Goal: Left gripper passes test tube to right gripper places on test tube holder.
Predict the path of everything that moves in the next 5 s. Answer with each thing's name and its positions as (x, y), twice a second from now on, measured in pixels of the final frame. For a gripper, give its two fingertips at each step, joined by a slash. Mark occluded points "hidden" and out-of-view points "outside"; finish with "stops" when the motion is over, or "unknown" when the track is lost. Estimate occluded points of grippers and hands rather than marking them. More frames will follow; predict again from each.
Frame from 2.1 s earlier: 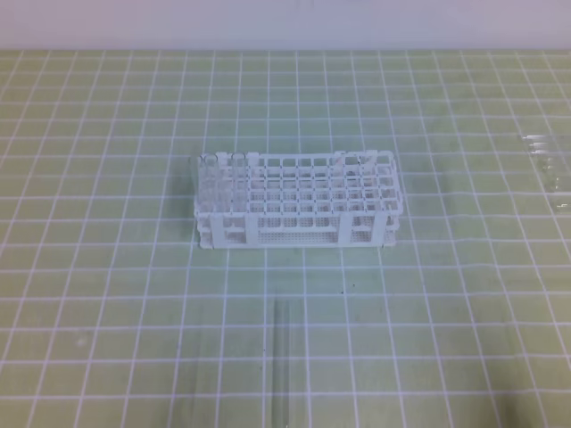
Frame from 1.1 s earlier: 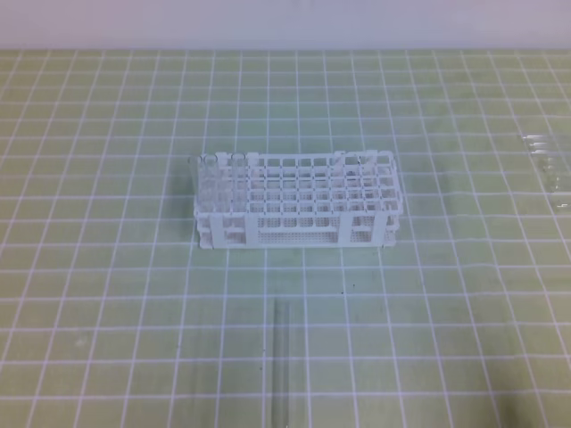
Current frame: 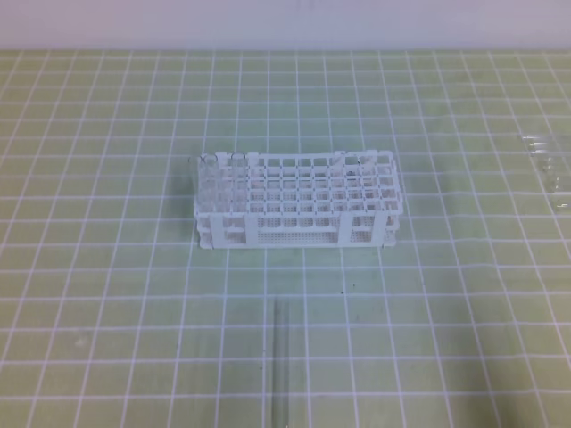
left gripper: outside outside outside (143, 294)/(145, 309) (224, 340)/(235, 349) (262, 362)/(296, 364) (232, 341)/(327, 331) (236, 368)/(314, 382) (248, 374)/(304, 385) (260, 381)/(293, 389) (264, 385)/(285, 391)

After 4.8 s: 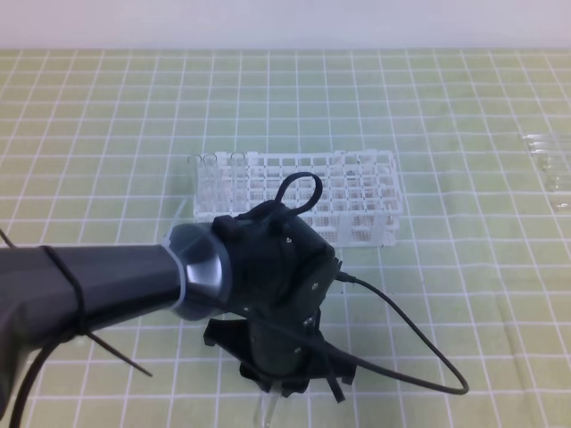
clear glass test tube: (281, 364) (280, 360) (289, 321) (280, 225) (237, 144) (192, 141) (188, 145) (190, 148) (191, 151) (182, 147) (179, 146)
left gripper: (267, 385)/(287, 391) (260, 385)/(280, 391) (269, 345)/(288, 353) (258, 249)/(280, 259) (221, 171)/(246, 181) (187, 169)/(213, 177) (184, 171)/(209, 178) (185, 174)/(209, 180) (185, 176)/(209, 182) (178, 174)/(204, 178) (175, 172)/(201, 177)
right gripper: outside outside outside outside (528, 200)/(535, 178) (426, 104)/(437, 84) (324, 81)/(333, 68) (287, 86)/(303, 69) (218, 90)/(250, 62) (169, 86)/(217, 53) (145, 82)/(193, 51)

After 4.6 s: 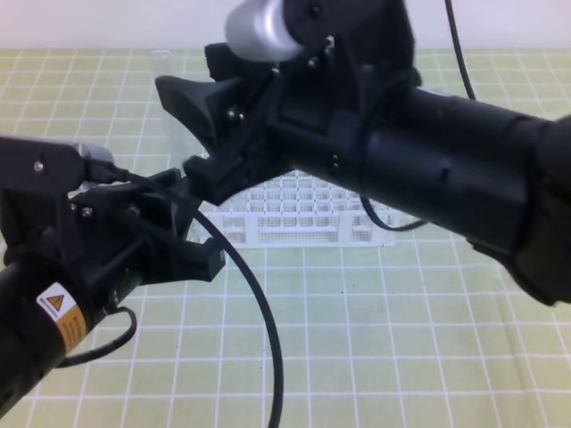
clear glass test tube: (180, 146) (178, 145) (178, 145) (178, 145) (177, 145) (177, 143) (177, 143) (178, 141) (200, 126) (225, 112) (229, 124)
left gripper: (177, 173)/(203, 177) (175, 172)/(201, 177) (175, 172)/(200, 176) (174, 171)/(200, 176) (174, 170)/(200, 175) (174, 168)/(201, 172) (174, 168)/(202, 170) (153, 163)/(198, 169) (140, 156)/(206, 168) outside outside
right gripper: (159, 83)/(209, 50) (141, 81)/(189, 52) (133, 77)/(181, 50) (125, 73)/(172, 48) (122, 70)/(166, 48) (127, 68)/(163, 51) (128, 66)/(156, 54) (128, 64)/(156, 53) (155, 52)/(182, 41) (184, 39)/(211, 27) (186, 52)/(213, 40)

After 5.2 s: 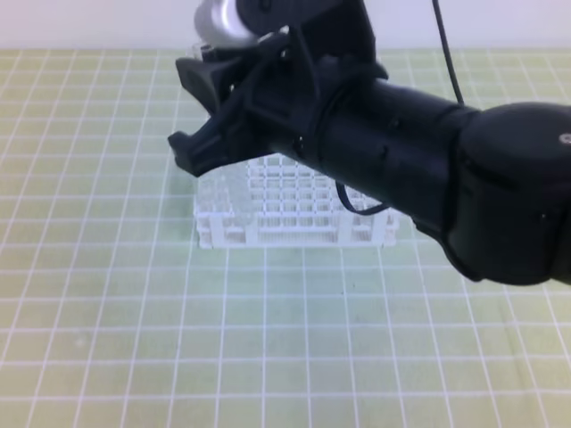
clear glass test tube: (224, 136) (219, 137) (217, 137) (213, 140) (214, 136) (210, 101) (222, 108) (240, 127) (255, 141) (262, 135) (258, 150)
left gripper: outside (116, 407)/(123, 415) (112, 405)/(120, 413) (73, 401)/(84, 411) (46, 403)/(59, 414) (34, 407)/(48, 417) (30, 408)/(44, 418) (27, 407)/(42, 417) (25, 407)/(40, 416) stops
right gripper: (179, 64)/(206, 53) (172, 67)/(200, 56) (170, 67)/(198, 56) (164, 70)/(192, 59) (167, 65)/(195, 54) (166, 26)/(194, 16) (184, 35)/(210, 25) (207, 59)/(231, 49) (228, 77)/(250, 67) (238, 74)/(259, 65) (235, 91)/(255, 81)

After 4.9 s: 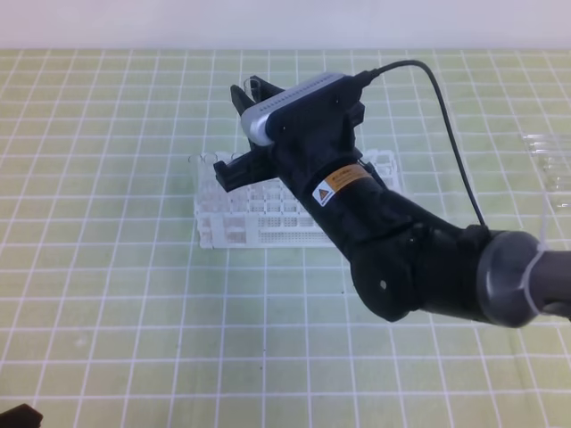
clear glass test tube: (259, 149) (258, 156) (256, 163) (256, 166) (256, 166) (256, 166) (256, 168) (256, 170) (258, 172) (261, 174) (261, 177)
left gripper: (25, 407)/(40, 416) (15, 401)/(24, 411) (4, 395)/(7, 406) outside outside outside outside outside outside outside outside
right gripper: (235, 89)/(255, 79) (234, 98)/(254, 89) (234, 108)/(254, 99) (234, 111)/(253, 103) (234, 111)/(253, 103) (234, 112)/(253, 104) (235, 115)/(254, 107) (235, 117)/(254, 109) (238, 121)/(257, 113) (242, 125)/(261, 117) (243, 128)/(261, 121)

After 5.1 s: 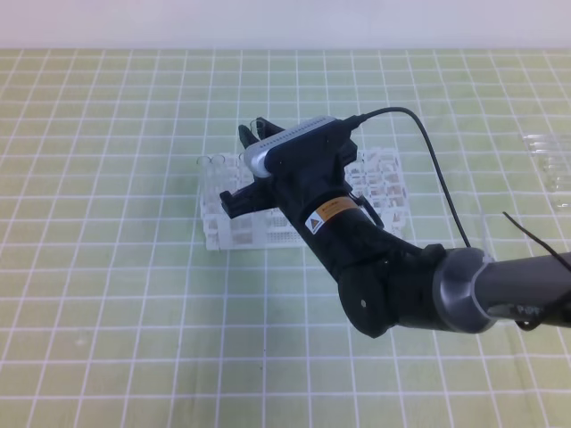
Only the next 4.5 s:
clear glass test tube: (261, 177) (261, 196) stops
right gripper: (243, 128)/(260, 121) (236, 134)/(265, 121) (226, 120)/(275, 100) (269, 56)/(282, 47) (337, 85)/(347, 74) (420, 107)/(430, 92) outside outside outside outside

